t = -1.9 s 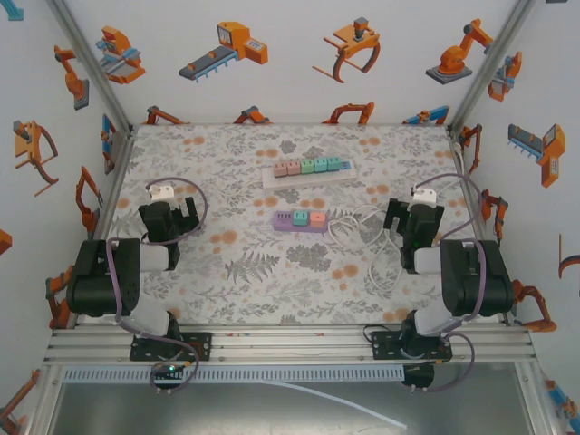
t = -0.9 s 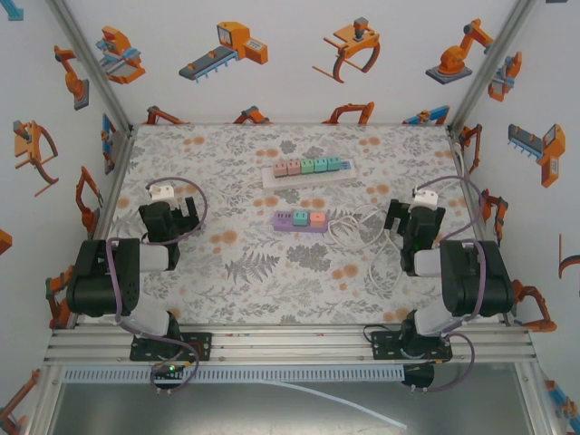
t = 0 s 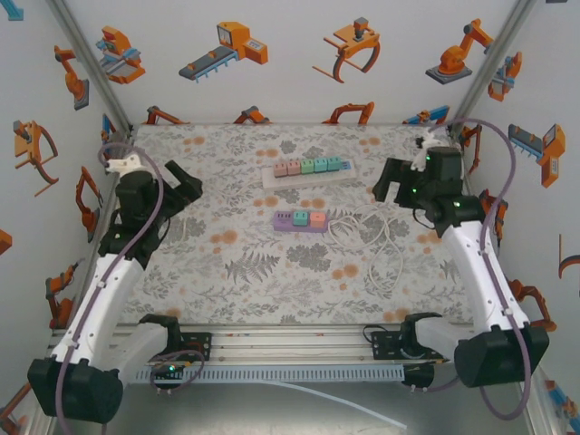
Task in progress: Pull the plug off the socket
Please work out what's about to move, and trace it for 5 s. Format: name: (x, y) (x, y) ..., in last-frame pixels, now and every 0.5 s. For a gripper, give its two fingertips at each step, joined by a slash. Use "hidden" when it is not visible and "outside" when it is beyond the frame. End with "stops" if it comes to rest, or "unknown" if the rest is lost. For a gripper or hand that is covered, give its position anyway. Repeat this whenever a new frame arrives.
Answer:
robot's left gripper: (161, 186)/(188, 169) (232, 202)/(258, 189) (259, 202)/(279, 193) (265, 208)/(280, 201) (272, 215)/(285, 209) (265, 221)/(281, 215) (267, 211)/(282, 205) (268, 213)/(280, 209) stops
robot's right gripper: (382, 173)/(412, 180) (328, 205)/(354, 190) (310, 219)/(319, 197) (307, 221)/(312, 207) (306, 224)/(309, 213) (304, 229)/(307, 214) (304, 221)/(308, 206) (304, 223)/(306, 213) stops

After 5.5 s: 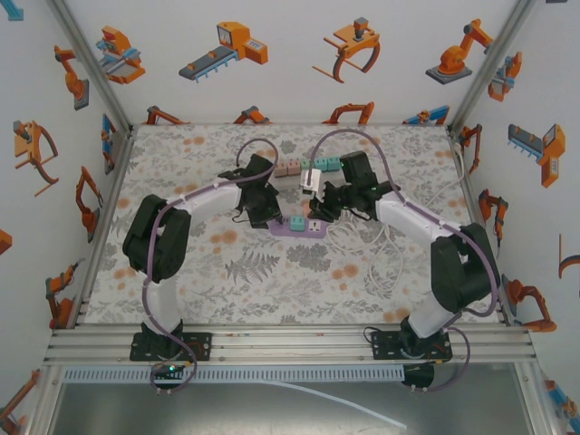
salmon pink plug: (311, 209) (314, 192) (318, 208) (314, 255) (318, 265) stops
robot's left gripper: (266, 214)/(278, 210) (251, 200)/(270, 194) (232, 188)/(259, 192) (242, 217)/(258, 246) (250, 233)/(263, 261) (255, 229)/(269, 257) (252, 223)/(268, 250) (231, 209)/(260, 220) (222, 203)/(251, 193) (245, 207)/(263, 198) (258, 210)/(274, 203)
robot's right gripper: (301, 209)/(303, 199) (312, 185)/(319, 178) (325, 193)/(332, 193) (317, 237)/(324, 239) (319, 248)/(327, 250) (319, 246)/(331, 251) (327, 241)/(340, 244) (323, 217)/(338, 204) (298, 229)/(303, 210) (286, 230)/(288, 212) (285, 230)/(286, 215)

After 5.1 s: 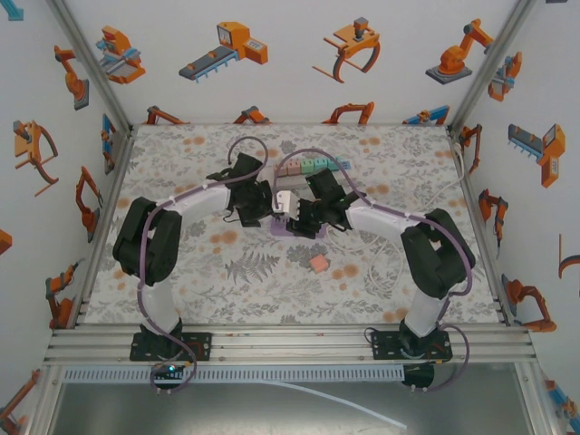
robot's left gripper: (259, 211)/(275, 205) (264, 212)/(276, 208) (267, 211)/(277, 208) (269, 212)/(279, 210) (271, 212)/(281, 209) (272, 212)/(281, 209) (272, 210)/(279, 207) stops
robot's right gripper: (284, 229)/(286, 215) (285, 227)/(286, 216) (285, 227)/(286, 217) (286, 228)/(287, 218) (290, 227)/(291, 217) (289, 225)/(290, 216) (290, 222)/(291, 212) (288, 206)/(288, 206) (290, 220)/(292, 200) (289, 224)/(290, 211) (289, 221)/(289, 211)

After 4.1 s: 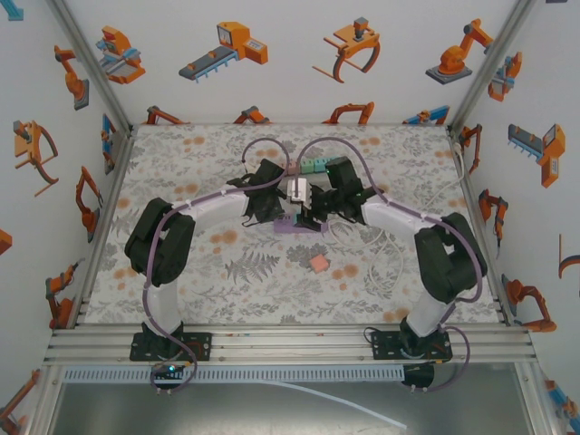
robot's left gripper: (270, 207)/(278, 205) (270, 207)/(278, 205) (269, 208)/(277, 206) (269, 208)/(276, 205) (273, 208)/(280, 205) (274, 207)/(281, 204) (274, 207)/(281, 204) (275, 206)/(282, 203) (266, 206)/(281, 200) (258, 213)/(276, 206) (268, 211)/(279, 207)
robot's right gripper: (288, 219)/(290, 200) (289, 223)/(290, 211) (289, 220)/(289, 211) (290, 219)/(291, 209) (292, 218)/(293, 209) (296, 217)/(297, 207) (294, 217)/(295, 208) (296, 209)/(298, 199) (299, 208)/(302, 195) (295, 217)/(297, 200) (290, 224)/(290, 213)

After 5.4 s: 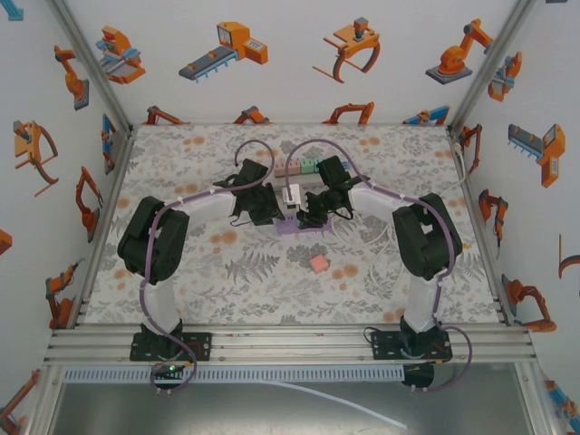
purple power strip: (304, 222) (305, 223) (307, 224) (306, 223) (303, 226) (295, 227) (294, 233) (295, 232) stops
teal plug: (303, 218) (304, 219) (306, 220) (306, 220) (302, 222) (294, 224) (293, 228) (292, 227) (294, 199) (336, 214) (341, 240)
robot's left gripper: (270, 211)/(280, 207) (273, 210)/(281, 207) (274, 211)/(281, 208) (273, 211)/(280, 207) (262, 215)/(277, 209) (260, 225)/(282, 216) (266, 220)/(282, 215) (266, 221)/(279, 217) (269, 218)/(283, 214) (255, 199)/(283, 193) (246, 196)/(270, 206)
robot's right gripper: (291, 223)/(291, 214) (291, 221)/(292, 212) (292, 225)/(292, 216) (291, 224)/(291, 214) (287, 225)/(288, 215) (282, 227)/(282, 217) (280, 232)/(280, 223) (280, 226)/(281, 217) (284, 195)/(287, 185) (339, 195)/(347, 195) (347, 242)/(355, 246)

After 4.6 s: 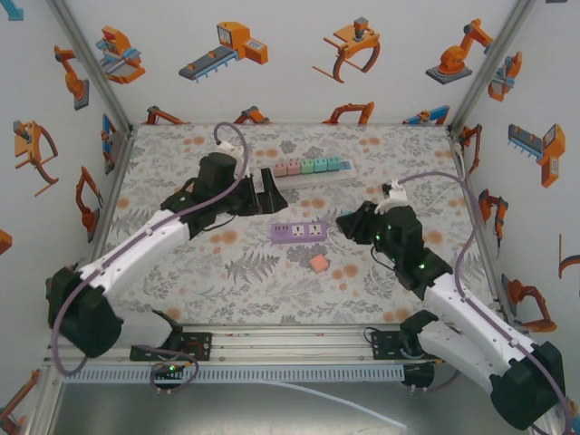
teal plug: (345, 221) (340, 244) (338, 259) stops
white power strip with plugs: (309, 174) (309, 174) (309, 174) (309, 174) (309, 175) (306, 183) (300, 199) stops
robot's left gripper: (256, 190)/(283, 188) (244, 197)/(269, 207) (231, 180)/(262, 181) (217, 151)/(243, 136) (245, 158)/(262, 147) (255, 167)/(264, 161) (245, 186)/(256, 181) (234, 175)/(249, 169) (240, 188)/(254, 182) (245, 195)/(259, 191) (248, 194)/(261, 190)
robot's right gripper: (347, 205)/(355, 207) (345, 242)/(352, 246) (348, 231)/(368, 241) (365, 115)/(387, 127) (356, 147)/(367, 154) (355, 156)/(362, 161) (347, 178)/(356, 184) (345, 144)/(361, 144) (323, 178)/(327, 158) (317, 196)/(317, 183) (317, 192)/(316, 184)

